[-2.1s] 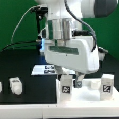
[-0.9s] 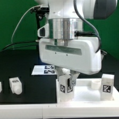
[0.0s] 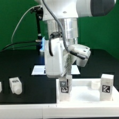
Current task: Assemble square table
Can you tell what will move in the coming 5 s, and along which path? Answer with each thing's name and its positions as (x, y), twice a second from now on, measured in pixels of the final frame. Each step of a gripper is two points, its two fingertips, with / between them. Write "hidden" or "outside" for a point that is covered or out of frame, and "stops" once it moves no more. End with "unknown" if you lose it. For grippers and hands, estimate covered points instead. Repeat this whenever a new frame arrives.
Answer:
white square tabletop: (86, 93) (86, 93) (86, 93) (86, 93) (86, 93) (86, 93) (86, 93) (84, 92) (78, 91) (73, 89) (70, 87)
white tagged table leg: (65, 89) (65, 89) (65, 89) (65, 89) (65, 89) (65, 89) (65, 89) (67, 89) (72, 88) (77, 87) (81, 85)
white tagged table leg: (107, 88) (107, 88) (107, 88) (107, 88) (107, 88) (107, 88) (107, 88) (105, 87) (101, 83) (97, 79) (95, 77)
gripper: (67, 82)/(65, 85) (69, 71)/(66, 77) (74, 68)/(72, 75) (78, 63)/(76, 68) (80, 65)/(79, 71) (80, 76)/(81, 83) (82, 82)/(82, 89) (82, 85)/(82, 85) (69, 82)/(69, 82) (60, 83)/(61, 83) (49, 84)/(51, 84)

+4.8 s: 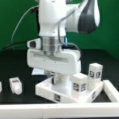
white square tabletop: (70, 88) (69, 86) (68, 83) (67, 80) (63, 80) (66, 78) (71, 82) (74, 85) (85, 90) (86, 91) (86, 92)
white tagged table leg: (80, 87) (83, 81) (86, 76) (90, 70) (84, 70) (87, 68) (87, 71) (89, 72) (95, 74) (96, 74) (96, 75)
white tagged table leg: (95, 77) hidden hidden hidden hidden hidden (54, 64) (57, 67) (64, 74) stops
gripper: (51, 83)/(52, 83) (47, 85)/(49, 85) (41, 86)/(43, 86) (51, 85)/(51, 85) (55, 84)/(55, 83) (62, 84)/(62, 83) (67, 89)/(67, 89) (76, 95)/(76, 94) (83, 98)/(83, 98) (86, 101)/(86, 100) (85, 102)/(85, 101)

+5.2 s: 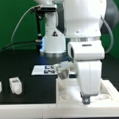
white tagged table leg: (62, 69) (62, 69) (62, 69) (62, 69) (62, 69) (62, 69) (62, 69) (62, 69) (63, 69) (63, 69) (55, 68)
gripper: (86, 101)/(85, 97) (81, 89)/(85, 82) (68, 72)/(82, 67) (65, 58)/(83, 55) (56, 56)/(72, 53) (55, 58)/(72, 56) (55, 63)/(71, 61) (55, 64)/(70, 62) (57, 69)/(71, 67) (58, 71)/(67, 70) (51, 69)/(55, 67)

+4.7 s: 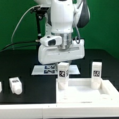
white tagged table leg: (63, 69) (50, 67) (43, 70) (40, 72) (35, 72) (34, 73) stops
gripper: (59, 71)/(65, 69) (50, 69)/(54, 67) (45, 73)/(45, 69) (43, 74)/(40, 71) (39, 72)/(33, 70) (40, 73)/(30, 69) (37, 69)/(33, 61) (34, 69)/(35, 61) (26, 68)/(38, 61) (24, 67)/(40, 63) (23, 66)/(40, 65)

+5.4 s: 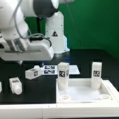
white tagged table leg: (34, 73) (34, 73) (34, 73) (34, 73) (35, 73) (36, 72) (36, 62) (31, 57) (43, 57) (53, 58) (71, 60)
gripper: (25, 67)/(40, 66) (27, 67)/(41, 66) (23, 69)/(37, 69) (25, 69)/(38, 71) (29, 71)/(38, 72) (31, 68)/(37, 69) (32, 61)/(39, 61) (27, 55)/(34, 54) (31, 53)/(41, 52) (42, 53)/(52, 52) (77, 55)/(88, 54)

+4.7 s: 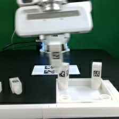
white tagged table leg: (56, 58) (81, 60) (92, 65) (97, 71) (103, 76) (108, 82) (107, 84) (108, 86) (108, 86) (109, 86) (109, 86)
gripper: (54, 52)/(65, 51) (75, 55)/(85, 54) (86, 61)/(97, 60) (90, 65)/(100, 64) (98, 72)/(108, 71) (102, 76)/(112, 74) (101, 79)/(110, 78) (101, 80)/(110, 79) (98, 79)/outside (100, 79)/outside (105, 79)/(117, 78)

